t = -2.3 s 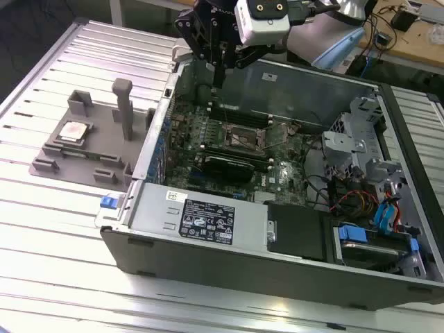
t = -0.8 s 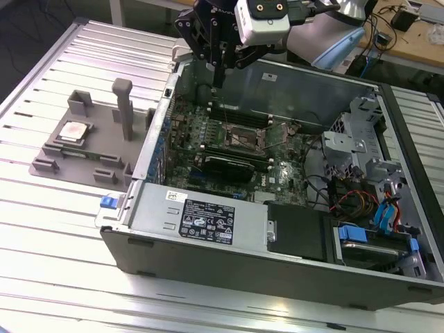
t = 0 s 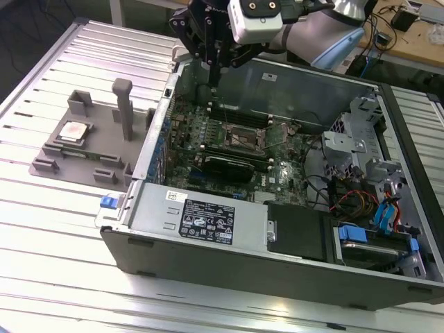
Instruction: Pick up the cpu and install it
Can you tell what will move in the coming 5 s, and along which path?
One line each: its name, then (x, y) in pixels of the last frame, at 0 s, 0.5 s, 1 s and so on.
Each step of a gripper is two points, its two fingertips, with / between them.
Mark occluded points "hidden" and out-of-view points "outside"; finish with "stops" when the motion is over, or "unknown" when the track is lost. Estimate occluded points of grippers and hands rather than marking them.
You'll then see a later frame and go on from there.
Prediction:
black robot gripper: (212, 85)/(215, 86) (207, 84)/(210, 85) (201, 82)/(204, 83) (195, 81)/(198, 82) (191, 80)/(195, 80) (185, 77)/(189, 78) (181, 77)/(185, 77) (176, 75)/(180, 76) (171, 73)/(175, 74) (165, 71)/(170, 72) (160, 69)/(164, 70)

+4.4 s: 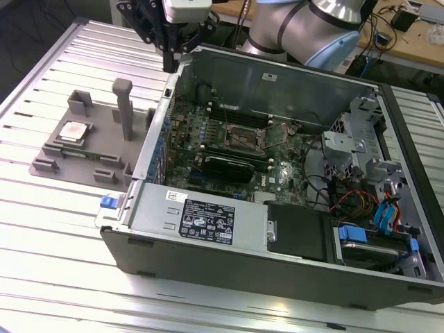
black robot gripper: (166, 71)/(171, 72) (161, 70)/(165, 70) (156, 68)/(160, 69) (150, 67)/(154, 68) (144, 66)/(148, 67) (139, 66)/(144, 67) (130, 67)/(134, 67) (121, 68)/(125, 68) (111, 69)/(116, 70) (103, 70)/(108, 71) (95, 71)/(99, 72)

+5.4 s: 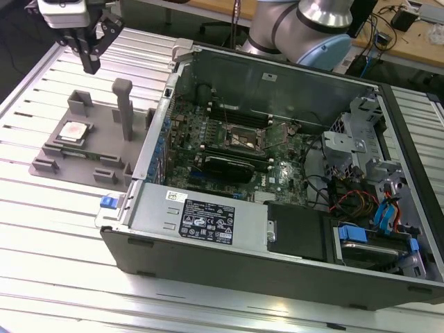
black robot gripper: (87, 72)/(92, 73) (82, 73)/(87, 74) (78, 75)/(82, 76) (73, 78)/(77, 78) (72, 80)/(76, 81) (71, 82)/(75, 83) (70, 85)/(74, 85) (69, 87)/(73, 88) (68, 90)/(72, 90) (68, 93)/(72, 93) (67, 95)/(71, 96)

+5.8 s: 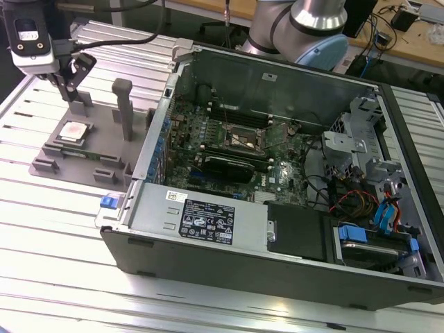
black robot gripper: (66, 100)/(70, 101) (65, 104)/(69, 105) (64, 108)/(68, 109) (64, 113)/(68, 114) (64, 118)/(67, 118) (64, 121)/(68, 122) (65, 125)/(69, 126) (66, 128)/(70, 129) (67, 131)/(71, 132) (67, 131)/(71, 132) (59, 130)/(77, 133)

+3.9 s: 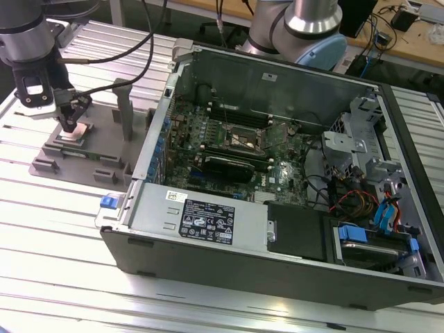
black robot gripper: (67, 131)/(71, 132) (67, 131)/(71, 132) (61, 130)/(76, 133) (55, 129)/(80, 133) (53, 128)/(83, 134) (53, 129)/(84, 135) (54, 130)/(84, 135) (55, 131)/(85, 136) stops

